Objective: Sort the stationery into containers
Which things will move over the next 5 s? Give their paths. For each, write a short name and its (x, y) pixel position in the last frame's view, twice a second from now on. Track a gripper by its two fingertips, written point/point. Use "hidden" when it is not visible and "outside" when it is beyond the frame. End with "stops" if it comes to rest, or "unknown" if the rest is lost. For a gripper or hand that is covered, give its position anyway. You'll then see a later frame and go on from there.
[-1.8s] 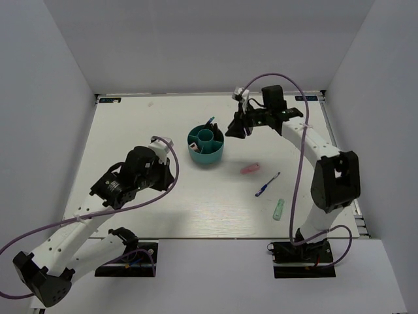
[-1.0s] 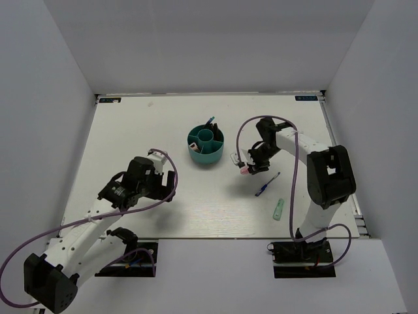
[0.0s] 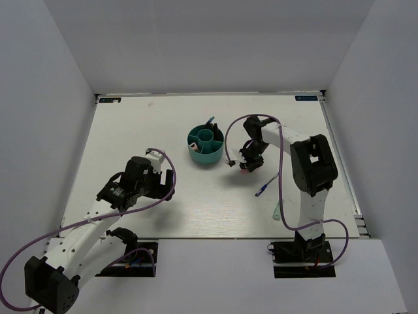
pink translucent correction tape: (250, 168) (236, 155) (218, 143) (203, 135) (210, 139) (211, 140) (212, 143) (213, 147) (214, 151) stops
robot's left gripper: (154, 185)/(173, 190) (153, 185)/(173, 190) (152, 186)/(171, 190) (152, 185)/(171, 190) (152, 186)/(171, 190) (152, 186)/(171, 191) (152, 186)/(171, 190) (152, 185)/(171, 190) (163, 188)/(163, 188) (157, 188)/(171, 192) (158, 189)/(172, 192)
robot's right gripper: (250, 171)/(248, 168) (236, 162)/(237, 159) (202, 129)/(203, 127) (201, 134)/(201, 131) (208, 139)/(208, 136) (210, 141)/(210, 138) (210, 140)/(211, 137) (211, 141)/(212, 137) (226, 129)/(227, 127) (276, 202)/(267, 188) (283, 220)/(273, 206)

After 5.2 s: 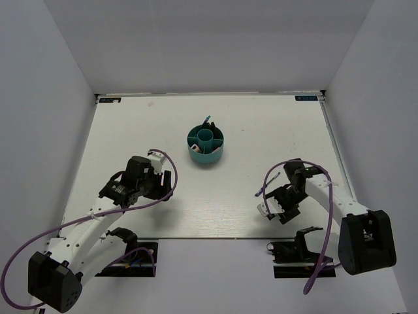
green translucent correction tape: (278, 209) (278, 209) (277, 205) (258, 175) hidden hidden hidden hidden hidden hidden (215, 150)
robot's right gripper: (281, 217)/(272, 203) (282, 218)/(274, 207) (279, 217)/(276, 213) (255, 165)/(255, 160) (230, 147)/(229, 142) (221, 146)/(218, 143) (212, 147)/(209, 144) (214, 146)/(211, 142) (216, 147)/(211, 142) (214, 145)/(214, 145) (246, 169)/(244, 158)

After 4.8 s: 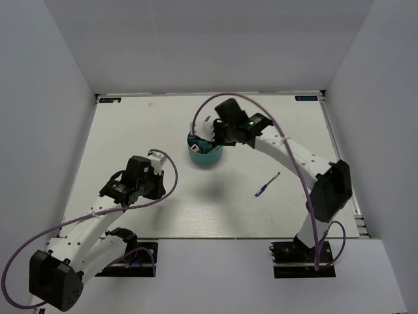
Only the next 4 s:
blue ballpoint pen: (268, 184) (268, 184) (268, 184) (268, 184) (267, 181) (218, 118) (209, 116) (205, 121) (202, 124)
robot's left gripper: (165, 191)/(165, 191) (158, 190)/(173, 194) (158, 190)/(173, 194) (158, 190)/(173, 194) (158, 190)/(173, 194) (157, 189)/(172, 193) stops
robot's right gripper: (222, 141)/(222, 135) (273, 201)/(267, 191) (264, 191)/(259, 183) (264, 190)/(260, 184) (261, 185)/(261, 185) (214, 109)/(214, 109) (194, 111)/(194, 111) (200, 116)/(200, 116) (200, 126)/(201, 120)

